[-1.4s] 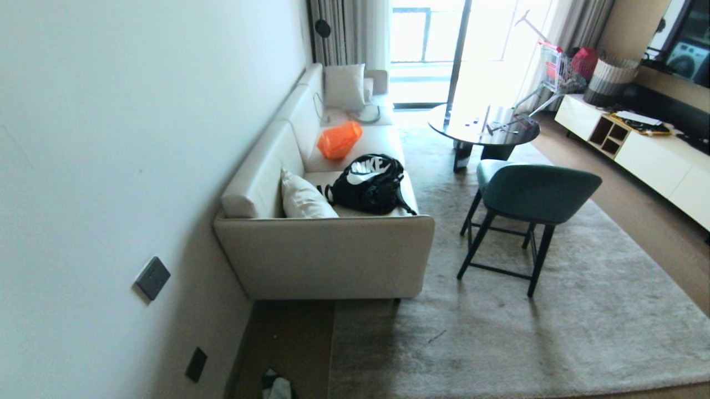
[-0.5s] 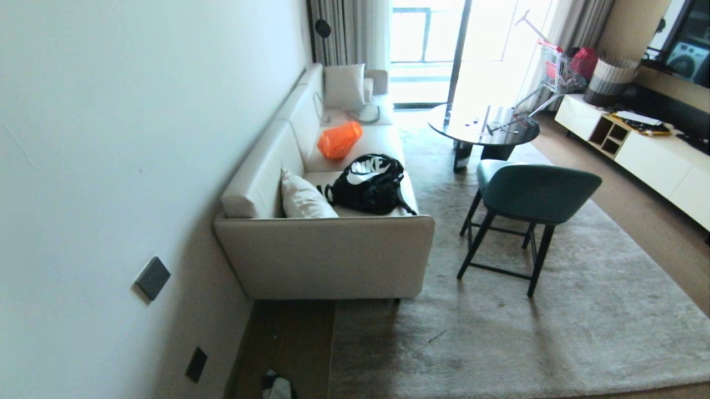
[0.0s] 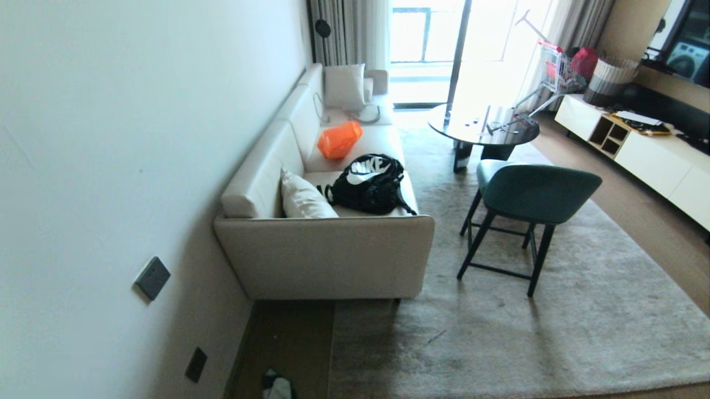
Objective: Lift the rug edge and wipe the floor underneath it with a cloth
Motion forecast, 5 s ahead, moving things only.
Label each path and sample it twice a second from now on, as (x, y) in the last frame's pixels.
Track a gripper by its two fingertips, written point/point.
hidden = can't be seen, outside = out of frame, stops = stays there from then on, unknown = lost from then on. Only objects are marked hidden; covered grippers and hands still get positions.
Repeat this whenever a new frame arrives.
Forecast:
gray and dark green cloth: (277, 392) (277, 392) (277, 392) (277, 392) (277, 392) (277, 392) (277, 391) (275, 388) (272, 384) (269, 379) (266, 374)

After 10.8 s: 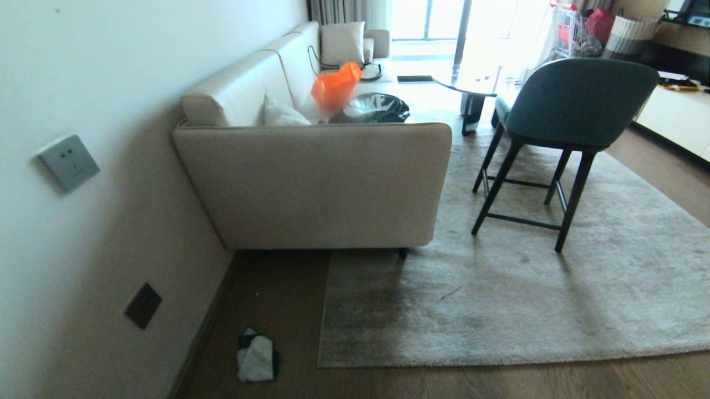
gray and dark green cloth: (257, 357) (256, 345) (255, 329) (253, 313) (250, 297) (245, 282) (240, 267) (234, 253) (225, 240) (215, 226) (201, 213)

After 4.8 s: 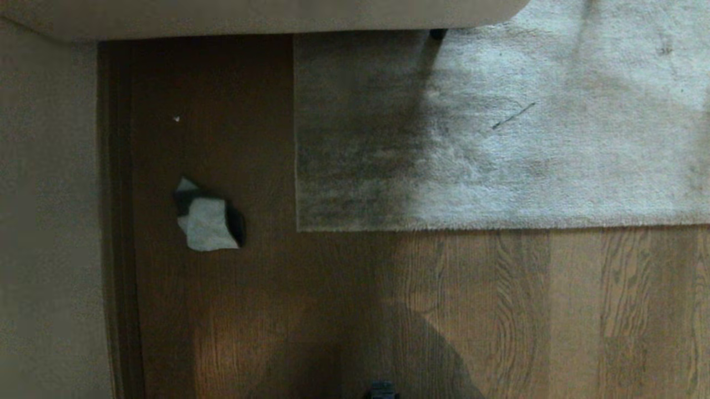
gray and dark green cloth: (207, 218) (192, 205) (173, 193) stops

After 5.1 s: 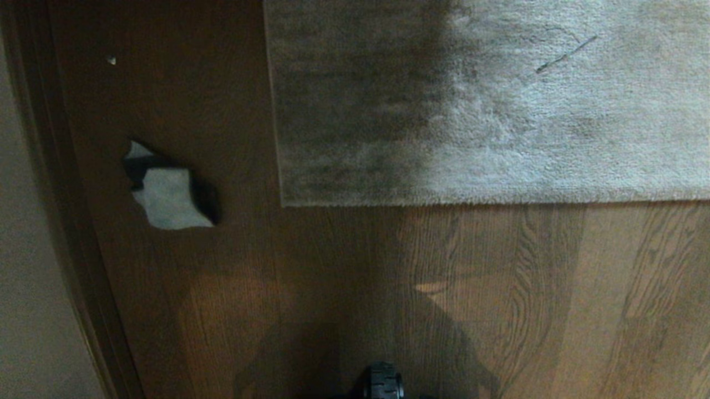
robot's left gripper: outside outside (19, 365)/(21, 365) (67, 357)/(69, 357) (107, 358)/(109, 358) (126, 340)/(128, 340) (122, 346)/(145, 346) (114, 341)/(167, 341) (130, 307)/(190, 308) (146, 264)/(205, 265) (153, 235)/(212, 238)

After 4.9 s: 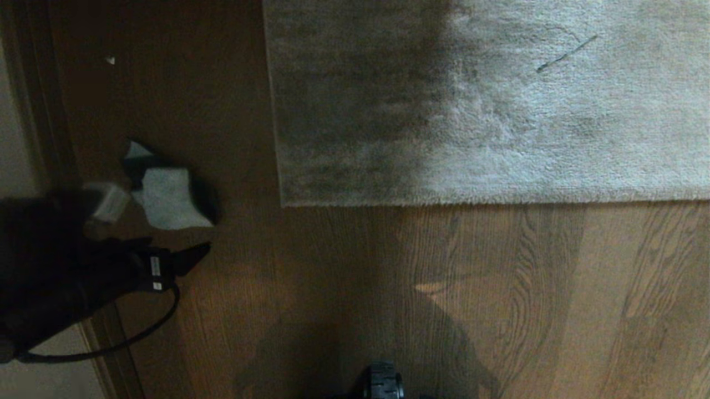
gray and dark green cloth: (170, 191) (170, 191) (170, 191) (170, 191) (170, 191) (170, 191) (170, 192) (169, 195) (164, 198) (161, 198) (157, 197)
robot's left gripper: (151, 244)/(210, 247) (153, 218)/(212, 222) (144, 201)/(203, 203) (137, 197)/(195, 197) (140, 194)/(197, 194) (149, 179)/(203, 180) (156, 181)/(209, 182) (154, 190)/(206, 190) (139, 196)/(194, 196) (140, 200)/(188, 200) (161, 201)/(167, 201)

